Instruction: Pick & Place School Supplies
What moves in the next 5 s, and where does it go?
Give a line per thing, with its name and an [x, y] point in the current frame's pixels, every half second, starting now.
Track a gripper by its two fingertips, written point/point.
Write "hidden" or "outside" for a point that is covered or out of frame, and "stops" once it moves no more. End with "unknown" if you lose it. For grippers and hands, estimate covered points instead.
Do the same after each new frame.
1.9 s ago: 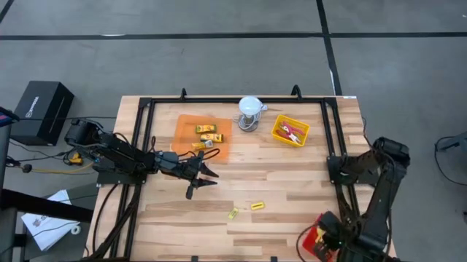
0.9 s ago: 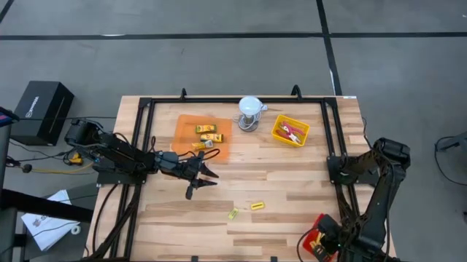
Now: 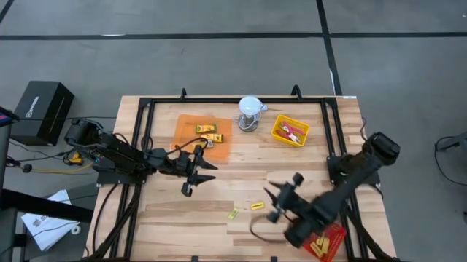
robot's left gripper: [218, 170]/[216, 178] [218, 182]/[217, 187] [222, 196]/[220, 201] [235, 205]/[233, 211] [235, 212]/[234, 212] [232, 213]/[232, 213] [231, 215]/[231, 215] [232, 212]/[232, 212] [233, 211]/[233, 212] [234, 213]/[234, 213] [238, 215]/[238, 215]
robot's right gripper: [265, 187]/[268, 182] [254, 181]/[257, 177] [253, 189]/[256, 184] [254, 191]/[256, 186] [253, 195]/[255, 190] [253, 195]/[255, 190] [253, 196]/[255, 191] [253, 197]/[255, 191] [259, 187]/[262, 183] stops

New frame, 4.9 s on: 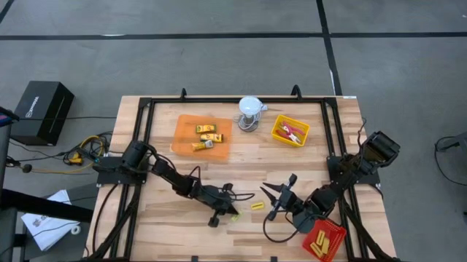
robot's left gripper: [238, 215]/[238, 215] [237, 213]/[237, 213] [232, 210]/[232, 210] [231, 207]/[231, 207] [234, 207]/[234, 207] [236, 212]/[235, 213] [238, 216]/[238, 216] [235, 214]/[235, 214] stops
robot's right gripper: [261, 186]/[263, 183] [260, 187]/[262, 184] [260, 189]/[262, 186] [260, 189]/[262, 186] [260, 190]/[261, 187] [259, 191]/[261, 188] [258, 192]/[260, 189] stops

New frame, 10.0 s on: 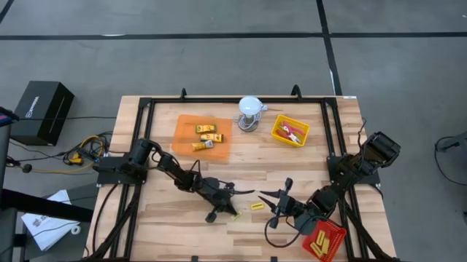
robot's left gripper: [233, 213]/[233, 213] [233, 213]/[233, 213] [232, 214]/[232, 214] [232, 209]/[232, 209] [232, 201]/[232, 201] [232, 190]/[231, 190] stops
robot's right gripper: [259, 195]/[260, 192] [258, 196]/[260, 193] [258, 197]/[260, 193] [258, 198]/[259, 194] [258, 198]/[259, 195] [258, 200]/[258, 199] [257, 202]/[257, 202] [257, 209]/[257, 209] stops

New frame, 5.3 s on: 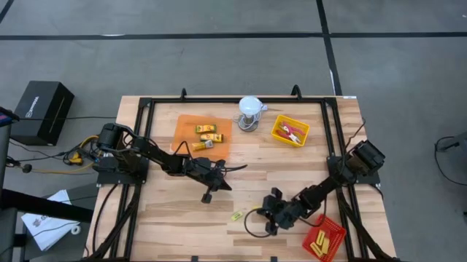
yellow rectangular eraser: [258, 207] [258, 207] [258, 207] [258, 207] [258, 207] [258, 207] [260, 208] hidden hidden [322, 235] [321, 234]
robot's left gripper: [231, 190]/[231, 190] [231, 190]/[231, 190] [231, 190]/[231, 190] [232, 186]/[231, 189] [232, 185]/[231, 189] [232, 185]/[231, 189] [232, 185]/[231, 189] [232, 178]/[232, 182] stops
robot's right gripper: [258, 212]/[258, 212] [256, 221]/[256, 221] [247, 218]/[247, 217] [251, 213]/[252, 203] [260, 211]/[261, 205] [260, 212]/[261, 206] [260, 208]/[260, 207] [257, 199]/[257, 198] [297, 206]/[298, 205] [325, 214]/[326, 213] [330, 228]/[331, 227]

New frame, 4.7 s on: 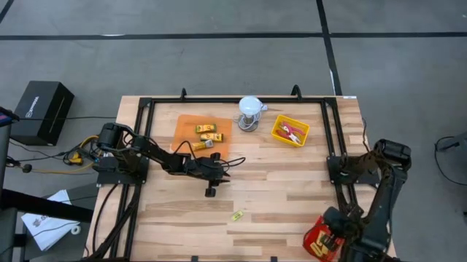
robot's left gripper: [230, 177]/[230, 181] [230, 177]/[230, 181] [230, 178]/[230, 182] [230, 177]/[230, 183] [230, 189]/[230, 196] [232, 194]/[235, 200] [246, 209]/[249, 214] [237, 210]/[242, 216] [232, 210]/[238, 217] [232, 214]/[237, 220] [229, 216]/[235, 223]
robot's right gripper: [331, 221]/[331, 220] [327, 235]/[328, 234] [319, 238]/[325, 232] [301, 228]/[307, 220] [278, 196]/[283, 188] [286, 189]/[290, 181] [294, 196]/[297, 186] [301, 194]/[303, 183] [301, 193]/[303, 182] [301, 195]/[303, 184] [302, 197]/[304, 186]

